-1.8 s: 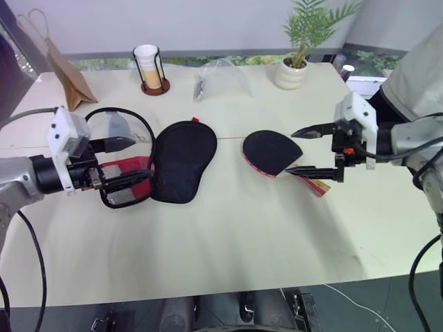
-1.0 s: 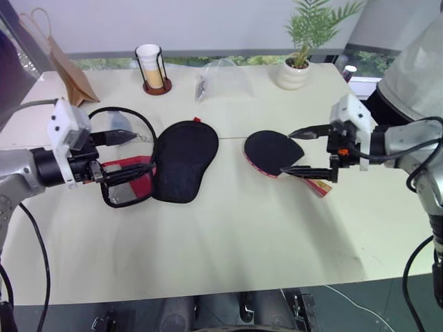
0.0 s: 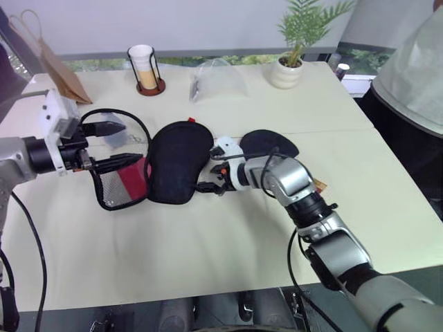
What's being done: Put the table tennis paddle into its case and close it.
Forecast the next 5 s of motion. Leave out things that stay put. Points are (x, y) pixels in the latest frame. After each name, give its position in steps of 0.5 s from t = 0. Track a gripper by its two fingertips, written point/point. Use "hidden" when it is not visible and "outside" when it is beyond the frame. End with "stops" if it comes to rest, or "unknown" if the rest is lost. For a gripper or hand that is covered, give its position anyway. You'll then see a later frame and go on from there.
table tennis paddle: (275, 158) (267, 156) (275, 158) (277, 158) (276, 157) (276, 157) (275, 157) (276, 157) (292, 149) (259, 134) (231, 160)
red and black paddle case: (148, 160) (139, 163) (153, 170) (171, 186) (184, 203) (186, 207) stops
blue plush zipper charm: (114, 130) (104, 133) (119, 133) (137, 143) (149, 156) (150, 160) stops
left gripper: (126, 127)/(143, 156) (127, 131)/(145, 161) (127, 133)/(146, 162) (131, 135)/(149, 163) (135, 135)/(152, 164) (139, 136)/(155, 165) (145, 135)/(161, 164) (149, 134)/(165, 163) (152, 136)/(167, 165) (165, 132)/(178, 160) (166, 132)/(178, 160)
right gripper: (210, 170)/(193, 187) (188, 174)/(174, 190) (205, 180)/(199, 188) (231, 192)/(229, 195) (251, 204)/(250, 207) (259, 194)/(256, 207) (281, 176)/(272, 195) (300, 169)/(289, 181) (307, 168)/(305, 172) (278, 158)/(274, 162) (254, 179)/(250, 184)

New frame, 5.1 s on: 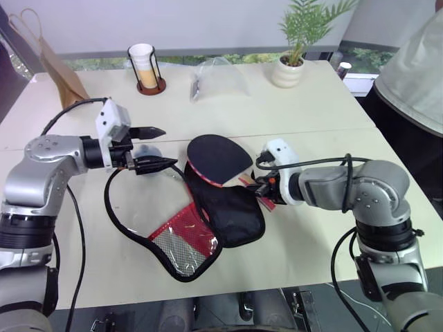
table tennis paddle: (225, 165) (229, 173) (228, 179) (229, 181) (229, 182) (227, 183) (228, 183) (228, 183) stops
red and black paddle case: (186, 207) (186, 207) (186, 207) (189, 207) (189, 207) (188, 207) (189, 207) (190, 207) (202, 201) (227, 194) (233, 193)
blue plush zipper charm: (150, 160) (150, 160) (152, 160) (155, 159) (155, 158) (155, 158) (155, 158) (156, 158) (159, 156) (163, 152) (164, 152)
left gripper: (166, 132)/(179, 160) (167, 135)/(179, 163) (166, 136)/(177, 164) (166, 136)/(176, 164) (162, 136)/(172, 165) (153, 137)/(163, 167) (109, 149)/(118, 180) (115, 164)/(121, 196) (159, 154)/(163, 188) (213, 155)/(216, 176) (221, 149)/(225, 175)
right gripper: (249, 183)/(246, 188) (251, 190)/(247, 194) (248, 178)/(227, 196) (264, 181)/(254, 211) (265, 186)/(260, 220) (258, 189)/(253, 225) (252, 165)/(246, 201) (258, 156)/(253, 193) (276, 158)/(273, 194) (306, 142)/(294, 178) (289, 179)/(276, 202)

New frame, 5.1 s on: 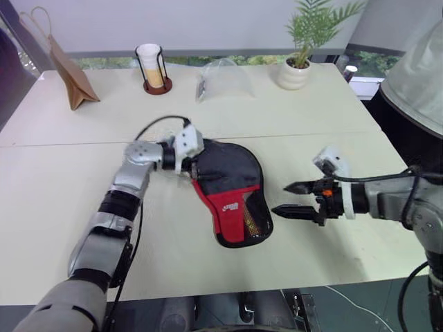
table tennis paddle: (232, 183) (229, 184) (227, 185) (228, 192) (232, 200) (235, 208) stops
red and black paddle case: (233, 193) (230, 193) (229, 194) (231, 201) (234, 212) (237, 223) stops
blue plush zipper charm: (164, 152) (162, 153) (161, 154) (163, 159) (171, 164) (180, 168) (176, 167) (179, 167) (179, 167) (186, 163) (201, 142)
left gripper: (220, 147)/(225, 176) (208, 141)/(214, 174) (193, 150)/(200, 185) (186, 155)/(193, 191) (187, 156)/(194, 193) (189, 158)/(195, 195) (167, 150)/(175, 183) (156, 148)/(165, 176) (171, 151)/(180, 178) (183, 162)/(185, 165) (198, 140)/(200, 143)
right gripper: (283, 189)/(271, 210) (270, 203)/(261, 218) (258, 213)/(252, 222) (252, 223)/(247, 230) (259, 222)/(252, 235) (267, 221)/(258, 239) (262, 158)/(255, 189) (220, 185)/(214, 207) (217, 185)/(211, 213) stops

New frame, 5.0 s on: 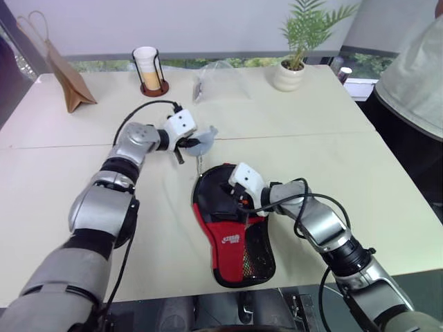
blue plush zipper charm: (201, 142) (235, 131) (244, 134) (253, 136) (257, 138) (254, 136) (249, 136) (249, 136) (249, 137) (257, 137) (269, 148)
left gripper: (198, 140)/(200, 143) (235, 127)/(237, 131) (244, 122)/(251, 134) (252, 117)/(265, 136) (248, 134)/(258, 156) (240, 164)/(243, 191) (235, 180)/(235, 207) (235, 186)/(233, 214) (237, 190)/(234, 219) stops
right gripper: (218, 186)/(210, 214) (217, 190)/(207, 219) (217, 191)/(207, 220) (217, 192)/(208, 221) (236, 176)/(228, 200) (268, 149)/(261, 166) (267, 134)/(266, 153) (251, 124)/(253, 150) (248, 133)/(251, 146) (256, 136)/(258, 142) (270, 146)/(272, 150)

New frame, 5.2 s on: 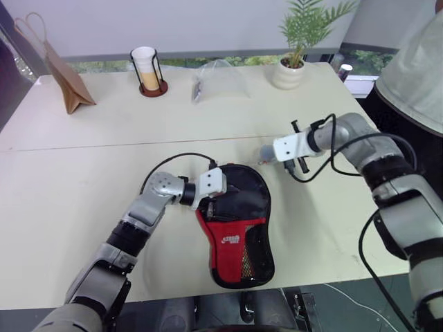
table tennis paddle: (234, 210) (234, 210) (237, 210) (242, 212) (246, 214) (240, 215) (238, 214) (240, 214) (242, 215) (246, 217) (245, 218)
red and black paddle case: (236, 224) (236, 224) (238, 224) (242, 227) (245, 230) (240, 230) (238, 229) (240, 228) (242, 230) (245, 233) (244, 234)
blue plush zipper charm: (275, 153) (281, 172) (292, 186) (305, 205) (316, 225) (303, 219) (290, 195) (285, 170) (293, 174) (311, 197) (317, 197)
left gripper: (241, 190)/(237, 219) (241, 190)/(237, 219) (243, 190)/(240, 219) (244, 192)/(241, 221) (245, 195)/(241, 225) (239, 196)/(237, 225) (238, 195)/(236, 224) (240, 194)/(238, 223) (242, 195)/(241, 224) (245, 199)/(243, 228) (245, 199)/(244, 228)
right gripper: (277, 151)/(278, 155) (288, 170)/(289, 174) (300, 182)/(301, 187) (314, 203)/(315, 208) (327, 225)/(328, 229) (307, 215)/(307, 221) (289, 192)/(288, 196) (284, 168)/(284, 172) (293, 173)/(292, 177) (311, 196)/(312, 201) (316, 185)/(319, 207)

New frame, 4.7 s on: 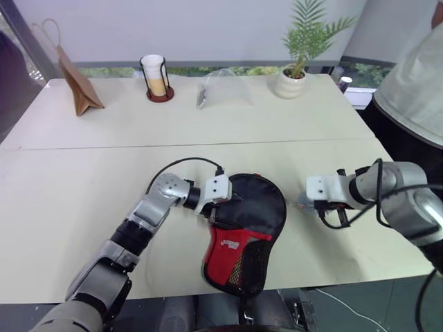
blue plush zipper charm: (314, 201) (319, 194) (321, 195) (318, 195) (311, 190) (317, 197) (328, 215) (323, 234) (319, 261) (320, 272) (311, 272)
left gripper: (244, 199)/(243, 228) (246, 199)/(245, 228) (245, 199)/(244, 228) (247, 200)/(246, 229) (253, 204)/(251, 234) (265, 208)/(258, 238) (265, 209)/(258, 239) (265, 211)/(258, 240) (265, 214)/(260, 242) (268, 216)/(263, 245) (267, 216)/(262, 245)
right gripper: (316, 199)/(316, 205) (316, 176)/(321, 207) (324, 180)/(321, 208) (324, 192)/(320, 202) (318, 188)/(316, 194) (325, 197)/(323, 202) (338, 217)/(336, 222) (335, 237)/(333, 242) (332, 266)/(331, 272) (328, 272)/(330, 277) (318, 270)/(320, 276)

